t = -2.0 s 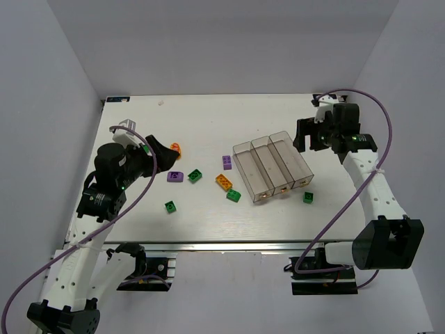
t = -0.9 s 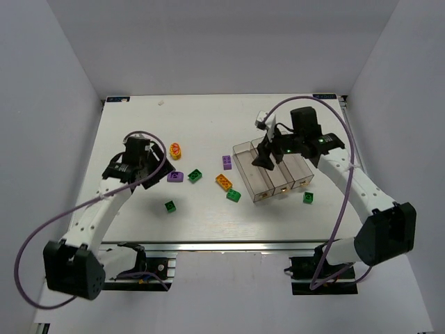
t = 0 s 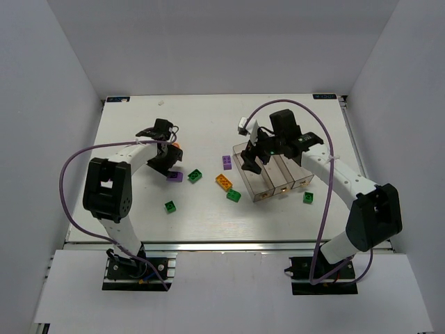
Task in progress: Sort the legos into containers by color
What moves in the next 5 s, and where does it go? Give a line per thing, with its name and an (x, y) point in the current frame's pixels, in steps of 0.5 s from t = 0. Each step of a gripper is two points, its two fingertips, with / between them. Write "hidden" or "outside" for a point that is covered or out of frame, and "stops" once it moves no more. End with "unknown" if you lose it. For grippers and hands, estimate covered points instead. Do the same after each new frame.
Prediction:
rounded purple lego: (175, 177) (175, 177) (175, 177) (176, 175) (188, 165) (231, 142) (251, 155) (252, 168) stops
robot's left gripper: (171, 174)/(179, 161) (169, 172)/(178, 159) (169, 182)/(177, 168) (174, 180)/(181, 169) (182, 166)/(187, 159) (230, 140)/(235, 135) (250, 158)/(256, 154) (244, 150)/(254, 145) (177, 159)/(191, 152) (156, 187)/(170, 178) (145, 197)/(160, 187)
robot's right gripper: (242, 167)/(249, 148) (242, 166)/(250, 147) (243, 168)/(251, 149) (244, 168)/(252, 149) (248, 162)/(257, 147) (273, 135)/(273, 135) (277, 129)/(279, 128) (268, 137)/(275, 132) (234, 150)/(239, 145) (215, 163)/(230, 155) (218, 164)/(231, 158)

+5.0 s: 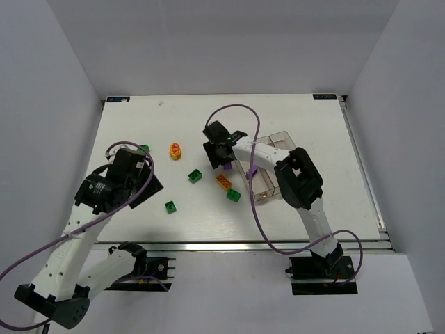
rectangular purple lego: (227, 162) (228, 162) (220, 157) (210, 151) (230, 131) (244, 153) (244, 159) stops
robot's left gripper: (146, 196)/(161, 186) (142, 200)/(157, 190) (139, 199)/(155, 190) (139, 201)/(154, 191) (148, 208)/(165, 198) (156, 206)/(173, 197) (159, 208)/(175, 199) (161, 208)/(177, 199) (164, 205)/(180, 197) (163, 207)/(180, 198) (161, 211)/(178, 202)
robot's right gripper: (217, 164)/(231, 158) (219, 162)/(232, 156) (218, 168)/(230, 163) (211, 162)/(218, 159) (240, 136)/(247, 132) (246, 159)/(253, 156) (246, 165)/(259, 157) (274, 185)/(280, 169) (296, 197)/(311, 185) (301, 193)/(318, 191) (301, 198)/(318, 200)

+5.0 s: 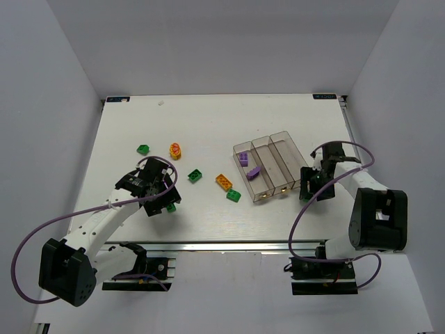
square green lego: (308, 198) (309, 199) hidden (296, 168) (279, 157) (267, 161) stops
square green lego: (170, 207) (170, 207) (170, 207) (170, 207) (170, 207) (170, 207) (170, 207) (170, 207) (184, 191) (221, 160) (259, 146)
robot's left gripper: (161, 211)/(178, 202) (161, 211)/(178, 201) (161, 211)/(177, 201) (162, 210)/(179, 200) (162, 205)/(179, 196) (162, 200)/(179, 191) (165, 201)/(178, 195) (164, 214)/(179, 208) (169, 208)/(177, 205) (220, 154)/(227, 152) (262, 152)/(268, 150)
robot's right gripper: (301, 198)/(318, 199) (304, 200)/(317, 202) (307, 197)/(316, 198) (300, 184)/(305, 180) (276, 158)/(281, 154) (270, 160)/(279, 155) (264, 152)/(273, 143) (261, 153)/(268, 141) (262, 158)/(268, 148) (272, 147)/(272, 147) (278, 145)/(278, 145)

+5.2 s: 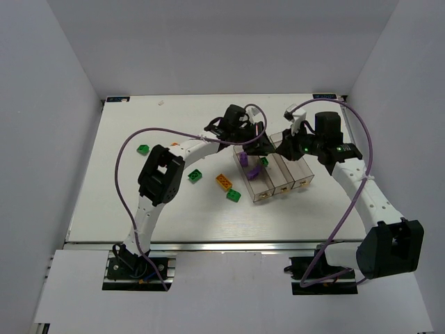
square green lego: (266, 151) (273, 177) stops
rectangular green lego: (234, 196) (234, 196) (234, 196) (234, 196) (233, 196) (238, 187) (264, 150) (275, 161) (274, 169) stops
rectangular green lego: (195, 176) (195, 176) (195, 176) (195, 176) (195, 176) (195, 176) (195, 176) (195, 176) (195, 176) hidden (259, 134)
robot's left gripper: (268, 154)/(275, 151) (266, 152)/(271, 151) (201, 144)/(211, 139) (177, 184)/(189, 177) (172, 186)/(185, 179) (175, 188)/(189, 181) (183, 174)/(197, 175) (189, 170)/(202, 175) (192, 174)/(200, 178) (208, 151)/(214, 153) (261, 137)/(266, 136)
robot's right gripper: (276, 150)/(279, 148) (267, 160)/(273, 151) (244, 187)/(247, 174) (231, 198)/(239, 183) (231, 199)/(236, 192) (229, 190)/(232, 184) (264, 153)/(270, 150) (271, 161)/(282, 157) (267, 159)/(281, 154) (279, 146)/(280, 146) (290, 140)/(290, 140)

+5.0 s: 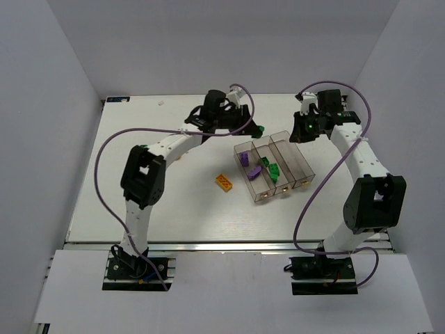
rectangular green lego: (274, 170) (274, 171) (282, 177) stops
rectangular green lego: (258, 131) (273, 163) (271, 169) stops
sloped green lego: (143, 149) (143, 149) (143, 149) (143, 149) (143, 149) (146, 148) (158, 141) (218, 131) (260, 140) (272, 156) (269, 156)
robot's left gripper: (257, 133)/(262, 133) (269, 148)/(277, 147) (226, 130)/(226, 130) (142, 155)/(157, 146) (140, 163)/(152, 151) (143, 154)/(152, 143) (151, 152)/(155, 146) (229, 134)/(234, 130) (260, 148)/(266, 144) (263, 152)/(272, 146) (230, 136)/(230, 136)
robot's right gripper: (290, 140)/(290, 140) (288, 139)/(291, 139) (279, 147)/(279, 147) (268, 156)/(273, 150) (267, 158)/(272, 152) (267, 158)/(272, 152) (267, 158)/(271, 153) (275, 142)/(275, 142) (277, 137)/(280, 136) (271, 141)/(282, 135) (263, 158)/(264, 154)

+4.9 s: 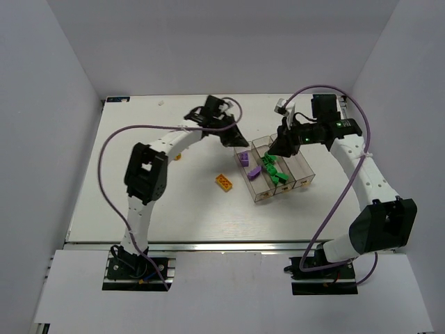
long orange lego: (224, 182) (224, 182) (224, 182) (224, 182) (251, 137) (282, 142) (288, 154) (286, 159) stops
rounded orange patterned lego: (175, 151) (175, 151) (175, 151) (175, 151) (175, 151) (175, 151) (175, 151) (175, 151) (174, 151) (206, 136) (276, 136)
robot's left gripper: (247, 144)/(247, 144) (173, 151)/(189, 142) (153, 177)/(169, 165) (154, 181)/(170, 168) (164, 182)/(180, 170) (168, 176)/(185, 168) (167, 162)/(186, 156) (166, 155)/(184, 150) (168, 155)/(178, 152) (205, 139)/(213, 136) (274, 140)/(280, 137)
robot's right gripper: (267, 152)/(269, 148) (232, 184)/(237, 173) (217, 188)/(229, 176) (224, 185)/(227, 181) (241, 141)/(247, 136) (285, 147)/(292, 144) (284, 155)/(297, 148) (280, 140)/(288, 134) (278, 140)/(283, 133) (290, 133)/(290, 133) (298, 126)/(298, 126)

